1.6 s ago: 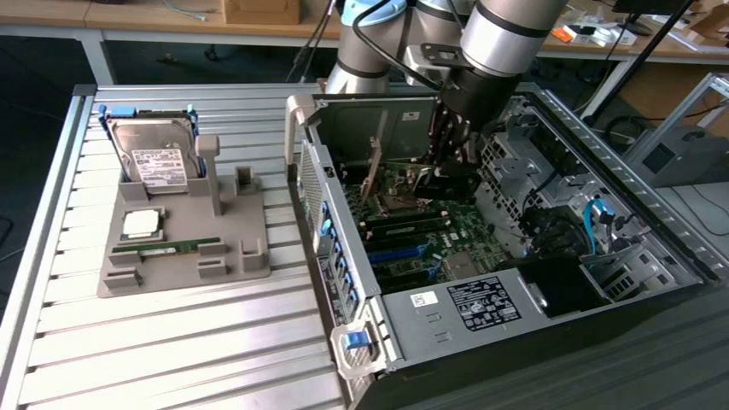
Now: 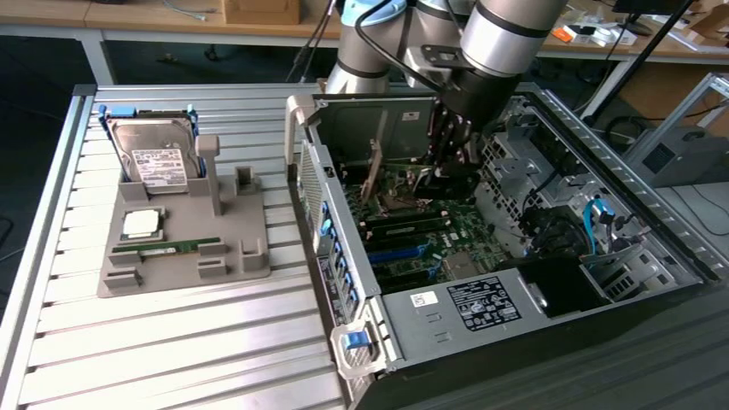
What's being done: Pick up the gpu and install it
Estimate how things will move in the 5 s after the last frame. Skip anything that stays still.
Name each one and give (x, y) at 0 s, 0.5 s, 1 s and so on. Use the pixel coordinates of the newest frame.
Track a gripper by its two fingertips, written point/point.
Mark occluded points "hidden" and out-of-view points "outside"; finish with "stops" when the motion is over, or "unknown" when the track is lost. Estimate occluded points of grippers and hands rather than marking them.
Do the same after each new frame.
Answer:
graphics card: (423, 182) (424, 184) (425, 185) (427, 187) (428, 189) (428, 190) (428, 192) stops
gripper: (429, 172)/(432, 182) (428, 173)/(433, 182) (429, 176)/(434, 185) (430, 178)/(435, 187) (430, 180)/(436, 189) (430, 182)/(436, 192) (430, 183)/(435, 193) stops

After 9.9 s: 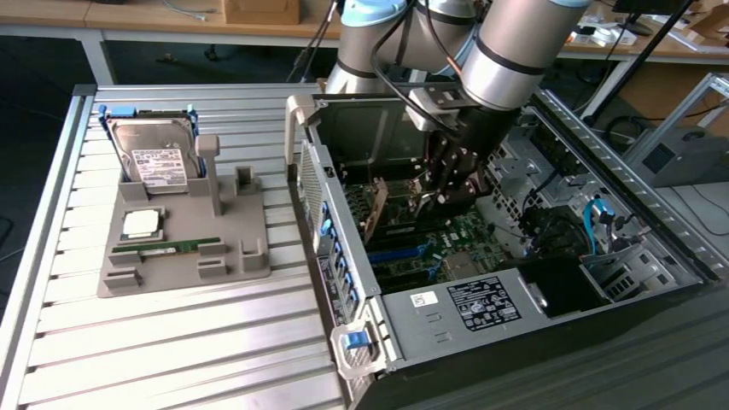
graphics card: (426, 205) (426, 206) (425, 206) (425, 207) (425, 207) (425, 208) (424, 209) (422, 211) (420, 213) stops
gripper: (428, 197)/(433, 206) (428, 198)/(433, 207) (428, 198)/(433, 208) (428, 199)/(433, 209) (427, 200)/(433, 209) (427, 200)/(432, 210) (427, 201)/(432, 211) (423, 203)/(428, 212) (421, 205)/(426, 215) stops

